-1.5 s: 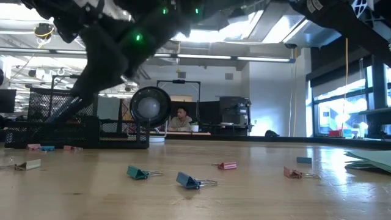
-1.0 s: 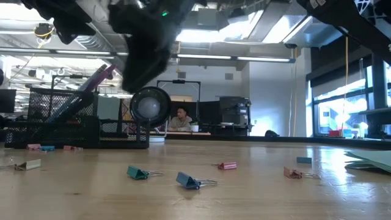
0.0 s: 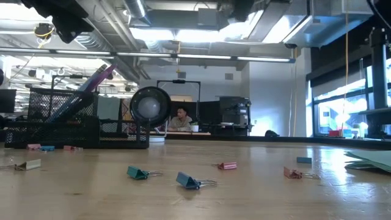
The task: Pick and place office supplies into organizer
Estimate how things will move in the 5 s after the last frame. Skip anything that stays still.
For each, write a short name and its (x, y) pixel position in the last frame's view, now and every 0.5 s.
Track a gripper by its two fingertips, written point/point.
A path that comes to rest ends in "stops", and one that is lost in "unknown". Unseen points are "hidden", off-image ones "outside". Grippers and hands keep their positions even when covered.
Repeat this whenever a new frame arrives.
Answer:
robot's left gripper: (92, 31)/(86, 19) (86, 30)/(79, 18) (82, 33)/(74, 20) (86, 36)/(80, 25) (88, 37)/(82, 27) (90, 39)/(85, 29) stops
robot's right gripper: outside/(243, 21) outside/(305, 5) (314, 28)/(291, 47) (315, 67)/(291, 94) (336, 97)/(309, 120) (359, 66)/(329, 103) (360, 98)/(329, 132) (365, 119)/(326, 145) (372, 136)/(326, 156) (390, 141)/(340, 165) outside/(348, 163)

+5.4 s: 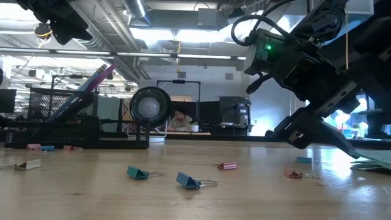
robot's left gripper: (90, 40)/(86, 31) (124, 16)/(115, 4) (169, 0)/outside (263, 4)/(260, 4) (381, 7)/(384, 7) outside outside outside outside outside outside
robot's right gripper: outside/(357, 157) outside/(355, 158) outside/(355, 158) outside/(355, 158) outside/(360, 160) outside/(359, 162) outside/(358, 161) outside/(358, 161) outside/(357, 161) outside outside

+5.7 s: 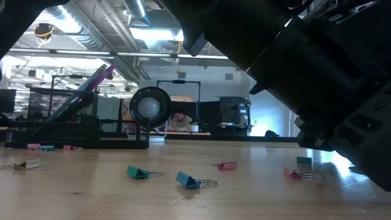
light teal sticky note pad: (382, 165) (382, 165) (379, 164) (379, 164) (374, 160) (370, 150) (351, 114) (338, 109) (261, 73) (190, 35) (156, 44)
robot's left gripper: outside outside outside outside outside (371, 161)/(376, 166) (308, 89)/(311, 89) outside outside (109, 15)/(106, 10) (101, 16)/(98, 10)
robot's right gripper: outside outside outside/(390, 171) outside outside outside (345, 97)/(345, 98) (340, 112)/(340, 112) (244, 58)/(244, 58) (180, 11)/(180, 11) (156, 23)/(156, 23)

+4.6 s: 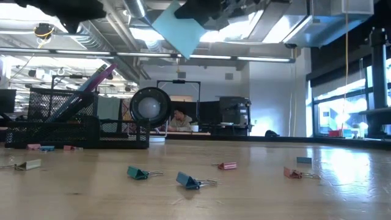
light teal sticky note pad: (179, 29) (150, 47) (139, 73) (127, 100) (124, 118) (123, 130) (120, 136) stops
robot's left gripper: (106, 15)/(103, 10) (100, 17)/(97, 11) (99, 23)/(97, 18) (99, 23)/(96, 19) (97, 31)/(94, 26) (97, 31)/(94, 26) (97, 31)/(94, 26) (97, 31)/(94, 26) (96, 32)/(94, 27) (92, 37)/(88, 33) (73, 31)/(64, 23)
robot's right gripper: (176, 10)/(176, 10) (149, 29)/(149, 29) (124, 73)/(123, 73) (118, 91)/(118, 91) (115, 104)/(115, 104) (113, 116)/(113, 116) (113, 116)/(112, 115) (119, 115)/(116, 111) (164, 80)/(161, 85) (243, 69)/(235, 81) (259, 62)/(248, 72)

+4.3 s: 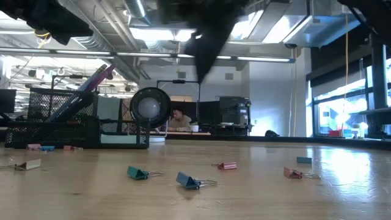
black mesh desk organizer: (77, 122) (77, 122) (77, 122) (77, 122) (77, 122) (77, 122) (77, 122) (78, 122) (79, 123) (83, 123) (89, 123)
robot's left gripper: (93, 34)/(89, 30) (77, 33)/(70, 26) (73, 32)/(64, 24) (82, 47)/(65, 40) (51, 102)/(35, 99) (37, 121)/(33, 121) (35, 122)/(35, 122) (37, 122)/(37, 122) (37, 131)/(37, 131) (47, 137)/(47, 137) (47, 134)/(47, 134)
robot's right gripper: (206, 71)/(199, 82) (269, 69)/(254, 78) (250, 61)/(239, 74) (249, 78)/(243, 83) (246, 83)/(240, 87) (245, 85)/(238, 87) (242, 87)/(237, 88) (243, 88)/(237, 89) stops

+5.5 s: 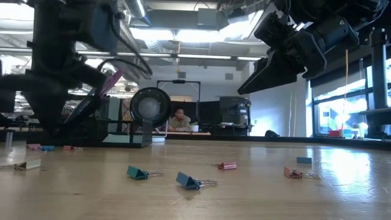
pink binder clip: (34, 147) (34, 147) (34, 147) (34, 147) (34, 147) (34, 147) (32, 147) (29, 147) (41, 134) (57, 119) (70, 112)
robot's left gripper: (50, 132)/(50, 132) (69, 94)/(68, 94) (55, 99)/(35, 98) (46, 128)/(23, 130) (51, 136)/(30, 138) (48, 137)/(25, 139) (41, 152)/(18, 154) (39, 152)/(24, 154) (37, 152)/(27, 153) (65, 112)/(57, 114) (71, 116)/(66, 118)

